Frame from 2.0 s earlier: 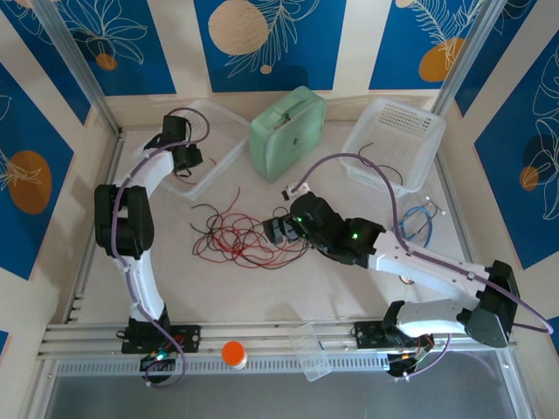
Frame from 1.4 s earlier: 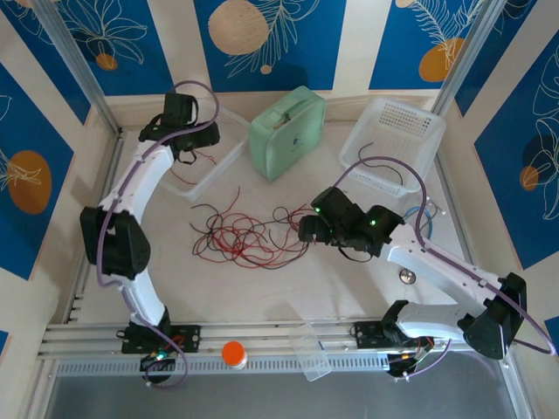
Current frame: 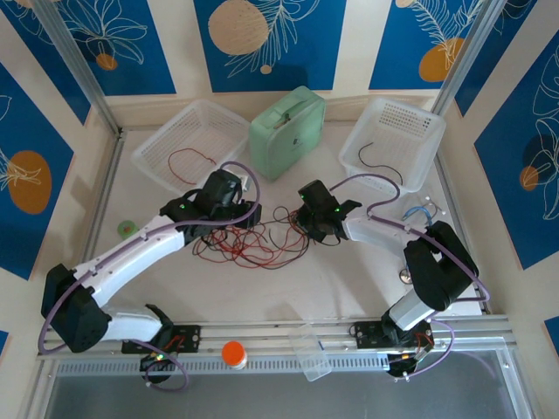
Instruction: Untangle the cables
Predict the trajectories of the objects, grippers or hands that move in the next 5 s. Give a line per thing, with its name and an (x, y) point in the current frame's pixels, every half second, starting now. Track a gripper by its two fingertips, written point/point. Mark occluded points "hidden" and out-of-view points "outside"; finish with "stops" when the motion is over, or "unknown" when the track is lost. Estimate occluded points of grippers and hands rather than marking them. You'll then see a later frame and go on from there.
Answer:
red cable: (278, 234) (277, 225) (282, 207) (293, 188) (298, 185) (295, 206) (291, 218) (286, 222) (247, 180) (203, 126) (195, 128)
black cable: (279, 229) (279, 218) (286, 210) (297, 207) (303, 206) stops
robot's left gripper: (242, 209)/(257, 211) (241, 207)/(256, 210) (242, 208)/(257, 212) (250, 202)/(264, 209) (256, 201)/(268, 218) (266, 190)/(276, 221) (283, 193)/(287, 214) (285, 201)/(285, 202) (249, 145)/(249, 145) (188, 86)/(188, 86) (169, 86)/(169, 86)
robot's right gripper: (299, 221)/(304, 226) (298, 206)/(299, 206) (295, 164)/(295, 164) (305, 151)/(305, 151) (309, 169)/(309, 169) (305, 201)/(305, 200) (299, 214)/(299, 214) (298, 211)/(298, 211) (297, 206)/(314, 183) (302, 221)/(323, 209) (295, 239)/(316, 229)

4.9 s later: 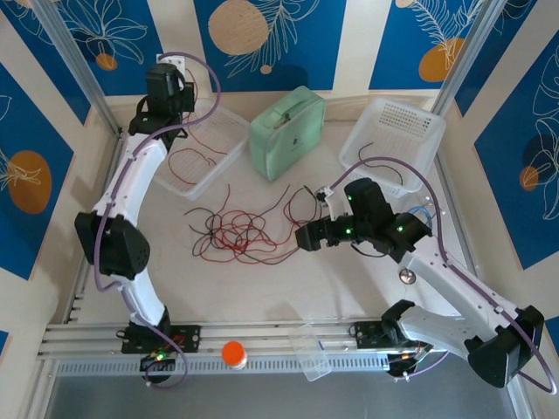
red cable: (196, 125) (194, 141) (196, 156) stops
black cable: (303, 206) (303, 206) (303, 206) (303, 206) (303, 206) (305, 201) (318, 178) (350, 156) (396, 133) (398, 138) (386, 162)
robot's left gripper: (174, 83)/(174, 83) (170, 105)/(171, 105) (178, 141)/(195, 140) (174, 126)/(206, 123) (177, 163)/(209, 162) (201, 187)/(232, 190) (250, 204)/(275, 215) (279, 213)/(300, 226) (265, 211)/(288, 223) (242, 214)/(269, 223) (219, 224)/(247, 227)
robot's right gripper: (296, 236)/(317, 226) (294, 241)/(317, 234) (303, 226)/(328, 227) (304, 200)/(324, 201) (315, 204)/(321, 205) (323, 202)/(323, 202) (334, 177)/(334, 177) (373, 156)/(373, 156) (426, 124)/(426, 124) (412, 132)/(412, 132) (392, 145)/(409, 151)

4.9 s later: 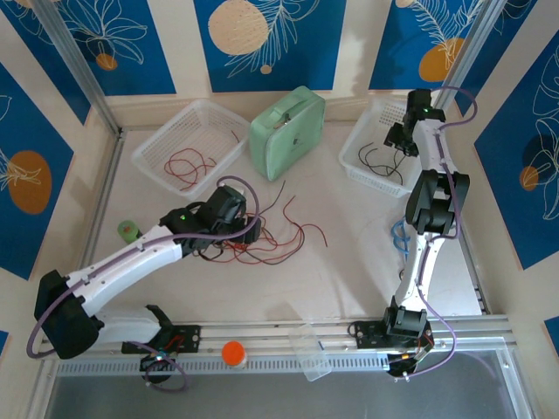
black cable: (232, 225) (232, 225) (232, 225) (232, 225) (231, 227) (230, 209) (233, 184) (238, 170) (241, 167) (241, 162) (242, 155)
robot's left gripper: (225, 221)/(253, 226) (205, 229)/(228, 226) (205, 233)/(220, 230) (203, 247)/(215, 244) (205, 246)/(206, 246) (213, 201)/(213, 201) (214, 186)/(214, 186) (226, 172)/(227, 172) (236, 167)/(236, 167) stops
robot's right gripper: (393, 145)/(408, 151) (383, 130)/(401, 135) (343, 183)/(354, 184) (331, 195)/(339, 195) (335, 197)/(343, 197) (332, 204)/(339, 204) (308, 203)/(316, 203) (248, 217)/(262, 205) (215, 207)/(231, 191) (222, 192)/(239, 181) (229, 178)/(237, 174)

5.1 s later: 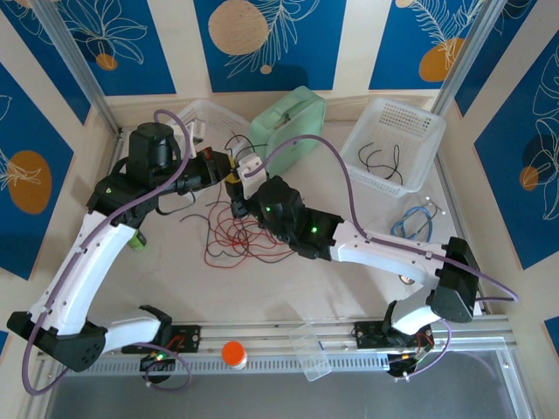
black cable: (242, 154) (246, 152) (332, 138) (399, 147) (396, 158) (396, 163) stops
black cable: (220, 237) (220, 237) (220, 237) (220, 237) (220, 237) (220, 237) (220, 237) (220, 237) (220, 237) (220, 236) (225, 223)
robot's left gripper: (234, 164)/(234, 164) (226, 164)/(234, 160) (215, 168)/(231, 163) (208, 197)/(228, 191) (219, 239)/(239, 235) (233, 247)/(251, 245) (253, 240)/(266, 241) (240, 235)/(252, 236) (234, 243)/(251, 246) (233, 250)/(243, 253) (244, 233)/(244, 233)
robot's right gripper: (231, 176)/(232, 175) (246, 168)/(247, 168) (330, 135)/(330, 135) (400, 125)/(401, 125) (385, 145)/(396, 151) (362, 153)/(381, 159) (317, 209)/(333, 211) (324, 214)/(340, 215) (326, 210)/(342, 213) stops

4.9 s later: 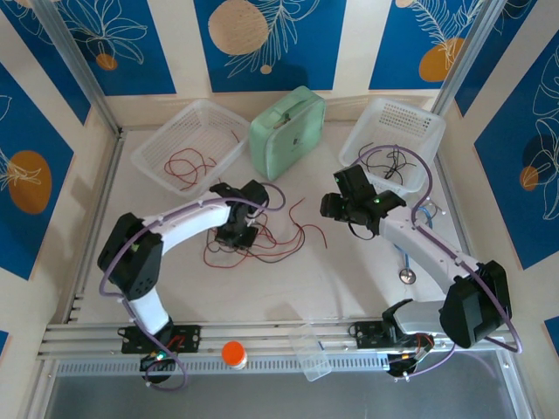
black cable: (220, 235) (246, 177) (262, 181) (276, 177) (277, 177) (275, 177) (276, 176) (280, 173) (328, 158) (374, 141) (384, 143)
robot's left gripper: (239, 247)/(239, 247) (257, 181)/(257, 181) (271, 169)/(271, 169) (284, 165)/(285, 165) (282, 163)/(282, 163) (280, 162)/(281, 162) (281, 160)/(282, 160) (282, 163)/(283, 163) (259, 157)/(282, 158) (227, 174)/(260, 177) (214, 192)/(248, 195)
robot's right gripper: (329, 207)/(346, 209) (312, 214)/(328, 214) (270, 228)/(285, 214) (255, 200)/(271, 186) (274, 178)/(275, 178) (282, 185)/(300, 174) (261, 188)/(281, 171) (263, 173)/(275, 165) (297, 152)/(298, 152) (385, 106)/(385, 106) (388, 106)/(389, 106)

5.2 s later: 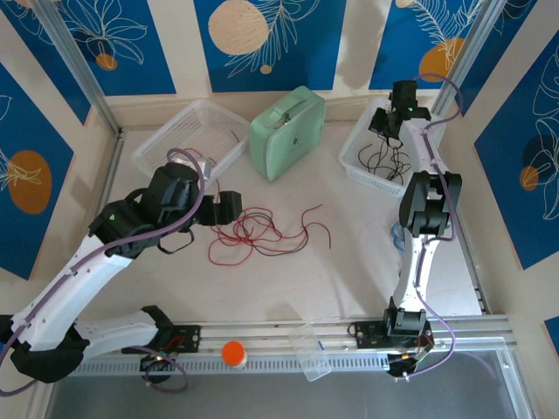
red cable: (238, 237) (238, 237) (238, 237) (238, 237) (239, 234) (233, 203) (230, 173) (227, 166) (228, 166) (241, 241) (240, 235)
red cable: (279, 236) (279, 236) (279, 236) (279, 236) (279, 236) (278, 234) (268, 230) (265, 229) (265, 229) (303, 234) (306, 235)
black cable: (269, 235) (269, 235) (269, 235) (269, 235) (269, 235) (265, 233) (257, 229) (253, 224) (254, 224) (292, 230) (293, 230)
robot's left gripper: (202, 199)/(236, 200) (196, 238)/(222, 233) (205, 253)/(218, 251) (208, 249)/(218, 248) (214, 245)/(214, 245) (209, 189)/(210, 189) (208, 151)/(208, 151) (209, 143)/(209, 143) (211, 142)/(211, 142) (186, 126)/(186, 126) (198, 149)/(205, 150)
robot's right gripper: (380, 127)/(381, 128) (376, 131)/(394, 139) (366, 148)/(386, 154) (352, 181)/(370, 186) (355, 182)/(372, 187) (340, 191)/(356, 193) (299, 209)/(315, 205) (259, 232)/(279, 230) (259, 211)/(281, 211) (308, 219)/(328, 222) (307, 223)/(326, 224)

